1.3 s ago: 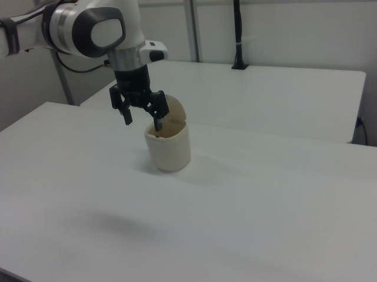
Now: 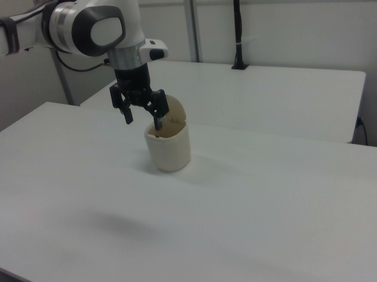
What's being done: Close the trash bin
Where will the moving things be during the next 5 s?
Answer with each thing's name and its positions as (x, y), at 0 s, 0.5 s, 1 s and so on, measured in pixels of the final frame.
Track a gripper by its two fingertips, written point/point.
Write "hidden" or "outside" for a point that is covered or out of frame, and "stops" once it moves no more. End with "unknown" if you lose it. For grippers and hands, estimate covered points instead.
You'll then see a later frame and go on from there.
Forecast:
gripper: (159, 128)/(132, 123) (148, 126)/(140, 124) (164, 96)/(162, 96) (182, 82)/(181, 81) (182, 85)/(181, 85) (173, 103)/(172, 103) (166, 119)/(165, 119) (161, 136)/(160, 135) (161, 136)/(160, 136) (162, 134)/(161, 134) (162, 132)/(161, 132)

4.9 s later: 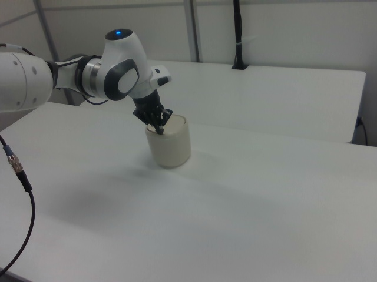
gripper: (162, 132)/(161, 132) (162, 132)/(161, 132) (162, 132)/(161, 132) (162, 132)/(161, 132) (162, 132)/(161, 133) (162, 132)/(161, 132) (160, 133)/(156, 133) (159, 125)/(139, 123) (156, 128)/(132, 125) (151, 129)/(127, 123) (129, 126)/(105, 117)

